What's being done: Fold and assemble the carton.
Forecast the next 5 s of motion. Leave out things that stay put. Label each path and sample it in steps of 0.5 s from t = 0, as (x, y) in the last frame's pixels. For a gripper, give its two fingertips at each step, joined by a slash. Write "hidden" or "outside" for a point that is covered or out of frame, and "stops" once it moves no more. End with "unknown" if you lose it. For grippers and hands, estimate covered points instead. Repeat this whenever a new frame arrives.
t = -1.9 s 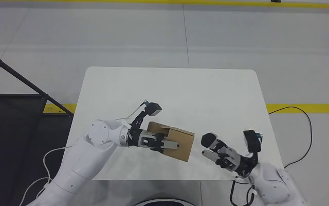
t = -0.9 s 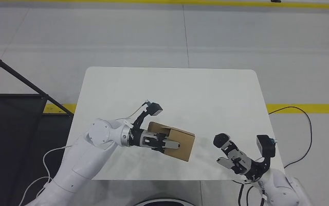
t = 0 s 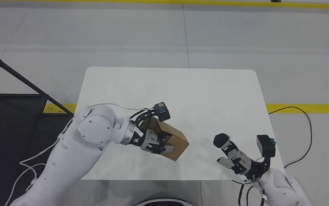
brown cardboard carton: (166, 139) (167, 140) (156, 137) (156, 138) (156, 131) (155, 126) (157, 127) (157, 130) stops
robot's left gripper: (175, 148)/(175, 148) (176, 149)/(176, 149) (161, 150)/(161, 150) (161, 150)/(161, 151) (158, 143)/(158, 143) (157, 139)/(157, 139) (158, 137)/(158, 137) (159, 133)/(158, 146) (163, 129)/(164, 160) (163, 134)/(162, 173) (164, 137)/(162, 176)

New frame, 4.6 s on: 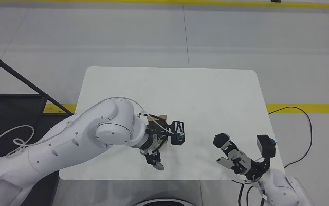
robot's left gripper: (163, 134)/(162, 173) (165, 138)/(163, 177) (169, 138)/(167, 179) (171, 131)/(173, 170) (161, 107)/(165, 145) (159, 106)/(166, 142) (140, 93)/(154, 124) (135, 94)/(150, 118) (121, 118)/(136, 143) (119, 113)/(137, 136) (124, 110)/(142, 129)
robot's right gripper: (219, 162)/(216, 135) (218, 163)/(215, 135) (210, 155)/(212, 128) (205, 156)/(209, 128) (199, 153)/(206, 125) (197, 155)/(204, 126) (186, 160)/(198, 127) (175, 148)/(194, 123) (163, 143)/(182, 120) (165, 136)/(188, 119) (168, 125)/(193, 117)

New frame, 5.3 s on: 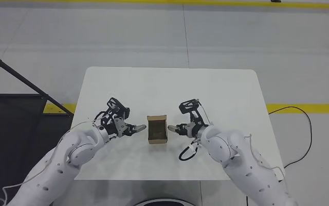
robot's left gripper: (127, 109)/(146, 129) (132, 111)/(150, 131) (135, 111)/(154, 132) (137, 113)/(155, 133) (138, 114)/(156, 134) (138, 114)/(156, 135) (141, 113)/(158, 134) (138, 108)/(156, 131) (136, 107)/(154, 130) (136, 106)/(155, 129) (134, 105)/(154, 129)
robot's right gripper: (167, 128)/(192, 119) (163, 130)/(189, 119) (161, 131)/(187, 119) (161, 133)/(187, 120) (160, 133)/(186, 120) (159, 133)/(186, 120) (161, 132)/(187, 120) (162, 128)/(192, 121) (164, 129)/(193, 122) (163, 127)/(192, 120) (162, 125)/(191, 117)

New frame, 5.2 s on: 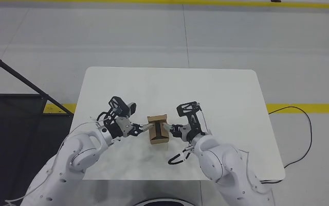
robot's left gripper: (134, 104)/(154, 127) (136, 105)/(152, 131) (140, 105)/(155, 133) (139, 102)/(154, 130) (135, 104)/(149, 131) (135, 106)/(148, 133) (136, 108)/(148, 135) (134, 109)/(149, 134) (132, 108)/(149, 132) (136, 109)/(153, 133) (138, 110)/(155, 134)
robot's right gripper: (162, 126)/(191, 117) (165, 130)/(191, 116) (165, 128)/(191, 115) (165, 130)/(189, 113) (164, 133)/(184, 109) (163, 133)/(184, 109) (166, 135)/(187, 112) (166, 135)/(189, 114) (165, 134)/(188, 114) (161, 133)/(185, 112) (161, 132)/(184, 113)

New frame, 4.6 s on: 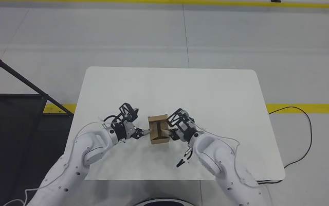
robot's left gripper: (136, 109)/(153, 133) (139, 110)/(155, 134) (139, 107)/(156, 132) (138, 108)/(155, 133) (140, 108)/(157, 131) (142, 107)/(158, 131) (143, 107)/(159, 131) (142, 104)/(159, 128) (136, 98)/(153, 121) (141, 101)/(156, 125) (144, 101)/(159, 125)
robot's right gripper: (161, 132)/(184, 112) (160, 133)/(183, 113) (160, 133)/(183, 113) (159, 132)/(182, 113) (161, 131)/(183, 113) (161, 130)/(183, 113) (163, 126)/(175, 116) (160, 130)/(180, 115) (160, 123)/(184, 106) (157, 120)/(179, 101) (158, 122)/(175, 105)

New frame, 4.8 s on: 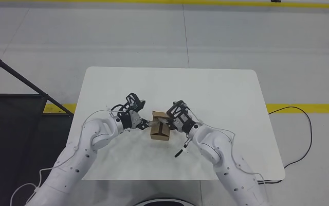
robot's left gripper: (143, 101)/(158, 125) (144, 100)/(159, 123) (140, 99)/(156, 123) (135, 97)/(153, 118) (132, 95)/(152, 114) (139, 102)/(156, 123) (142, 101)/(160, 123) (146, 105)/(161, 128) (142, 103)/(156, 128) (135, 96)/(153, 119) (139, 94)/(159, 113)
robot's right gripper: (157, 120)/(176, 104) (161, 119)/(172, 109) (166, 115)/(166, 115) (166, 117)/(166, 116) (165, 118)/(165, 118) stops

